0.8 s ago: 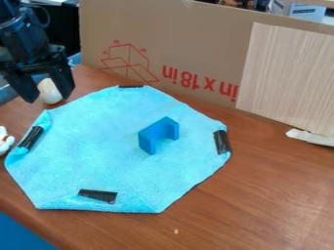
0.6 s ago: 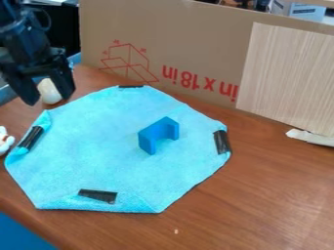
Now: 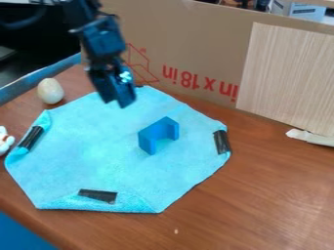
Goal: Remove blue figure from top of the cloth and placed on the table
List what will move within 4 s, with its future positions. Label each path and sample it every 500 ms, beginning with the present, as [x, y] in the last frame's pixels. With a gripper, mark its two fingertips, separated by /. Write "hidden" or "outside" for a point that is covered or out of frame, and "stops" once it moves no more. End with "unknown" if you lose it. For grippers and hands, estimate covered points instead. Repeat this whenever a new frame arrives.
blue arch-shaped block: [158, 135] [158, 135] [158, 135] [158, 135] [158, 135] [159, 128] [161, 118] [208, 139] [244, 181]
black robot gripper: [109, 101]/[126, 106] [145, 104]/[164, 119] [146, 99]/[166, 117] [139, 106]/[159, 125] [138, 125]/[157, 143] [141, 130]/[157, 145] [145, 124]/[156, 135] [189, 144]/[202, 157] [222, 184]/[240, 200]

